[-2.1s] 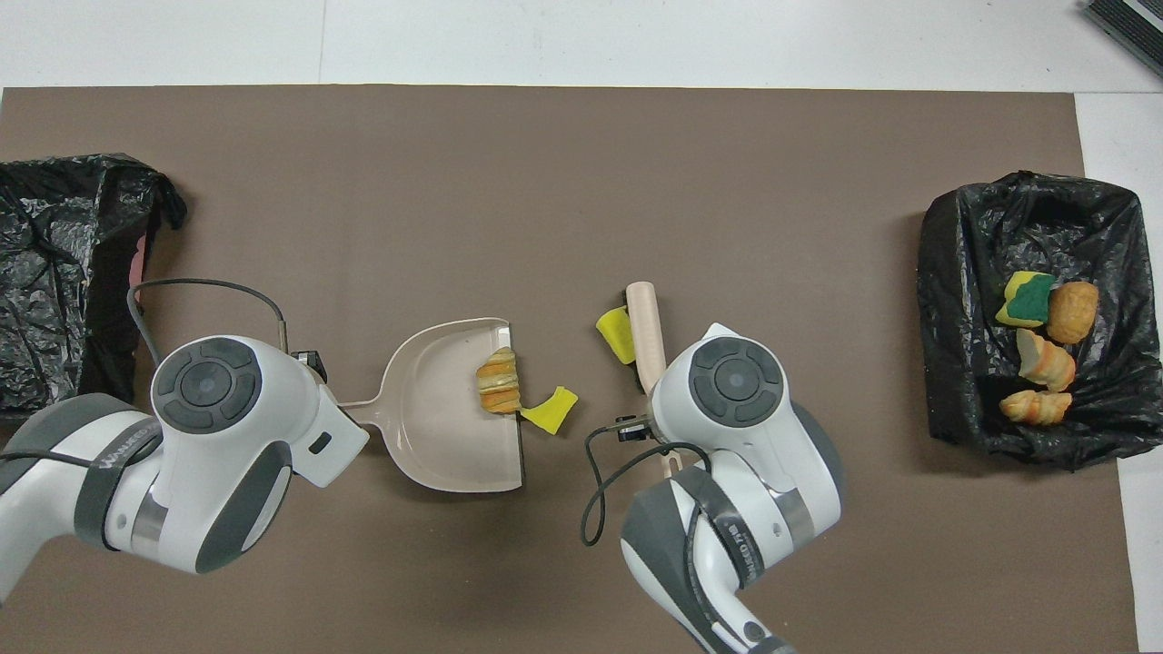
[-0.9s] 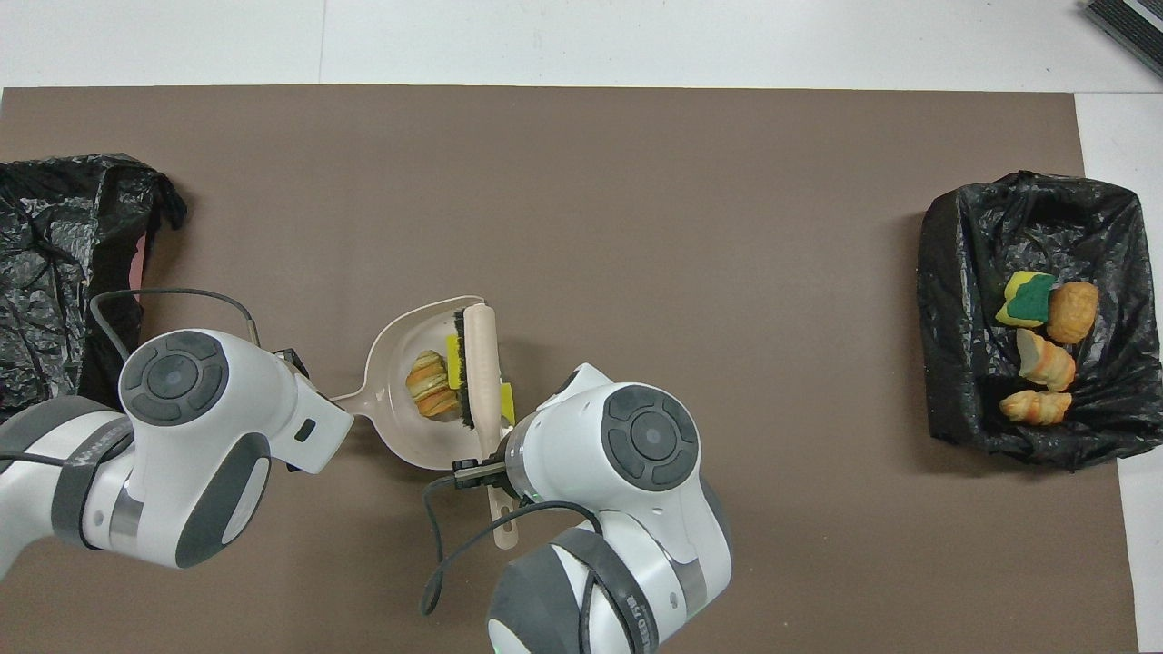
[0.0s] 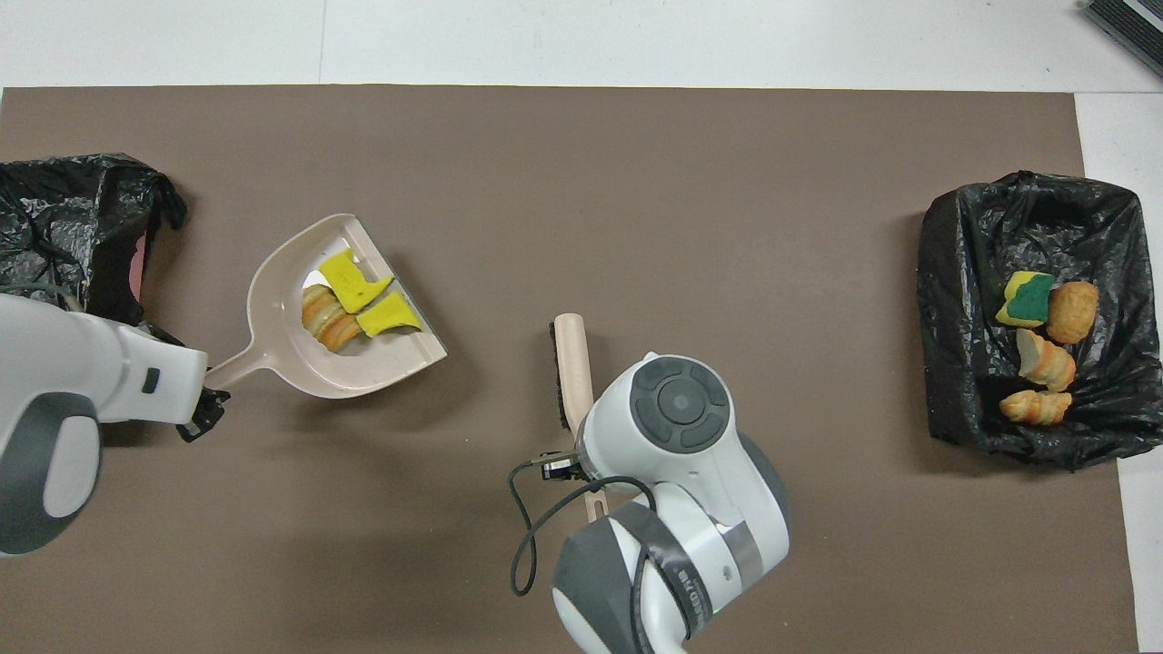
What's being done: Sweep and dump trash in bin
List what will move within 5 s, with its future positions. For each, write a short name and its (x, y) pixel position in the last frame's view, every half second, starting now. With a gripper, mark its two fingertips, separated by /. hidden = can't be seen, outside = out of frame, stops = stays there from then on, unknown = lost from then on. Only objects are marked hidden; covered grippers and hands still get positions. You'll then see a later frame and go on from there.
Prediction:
beige dustpan: (327, 316) (220, 268) (52, 276) (5, 342) hidden hidden hidden (11, 251) (109, 211) (232, 184) (406, 192)
beige hand brush: (581, 421) (552, 504) (551, 518) stops
croissant piece: (329, 318) (226, 277) (31, 285) hidden hidden hidden hidden (71, 282) hidden hidden hidden
yellow sponge chunk: (353, 280) (239, 230) (42, 233) hidden hidden hidden hidden (7, 233) hidden hidden hidden
tapered yellow sponge piece: (387, 316) (287, 259) (92, 261) (2, 311) hidden hidden hidden (16, 311) (16, 311) (16, 311) hidden
robot's left gripper: (218, 395)/(205, 374) (109, 372)/(90, 352) outside outside outside outside outside outside outside (181, 303)/(154, 289) (373, 311)/(347, 304)
robot's right gripper: (597, 464)/(579, 467) (564, 545)/(545, 547) (571, 558)/(537, 558) (617, 500)/(541, 505) (751, 398)/(669, 417) (951, 339)/(867, 355) (1118, 320)/(1030, 327) (1159, 316)/(1064, 316) (1130, 312)/(1035, 315) stops

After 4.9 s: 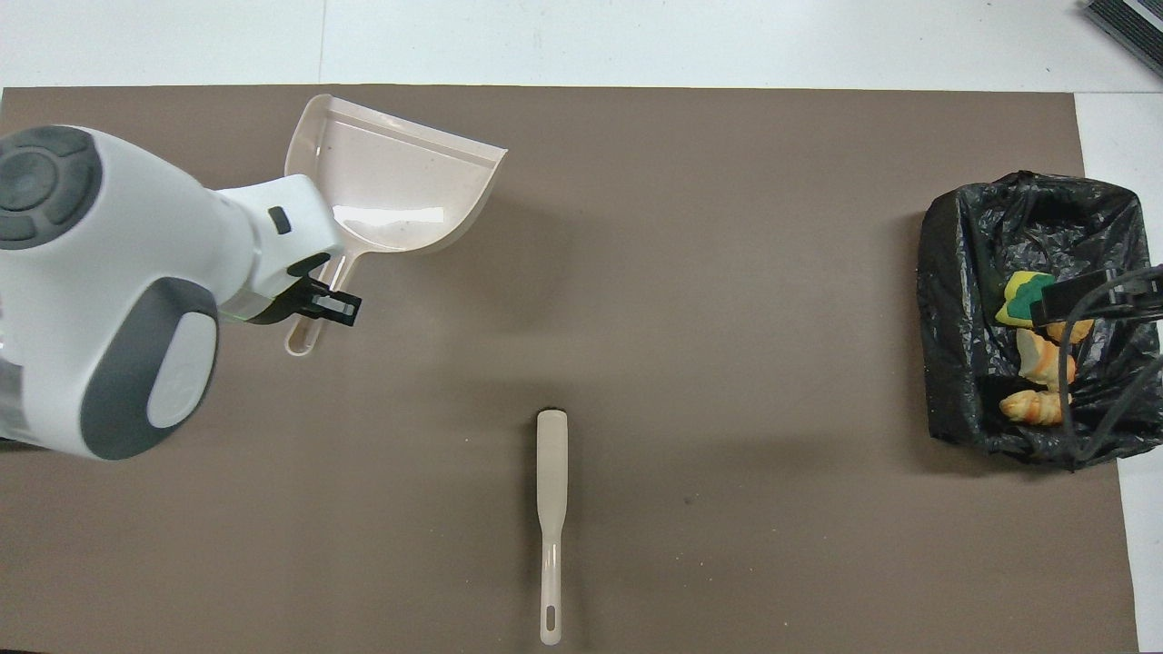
beige dustpan: (382, 189) (497, 201) (533, 205) (548, 207) (549, 213) stops
robot's left gripper: (339, 309)/(312, 300) (491, 303)/(468, 301) (540, 300)/(517, 301) (557, 297)/(535, 298) (561, 300)/(528, 302) (509, 290)/(437, 300) (382, 274)/(301, 286) (215, 298)/(124, 300) (111, 325)/(6, 335) (77, 345)/outside (76, 346)/outside

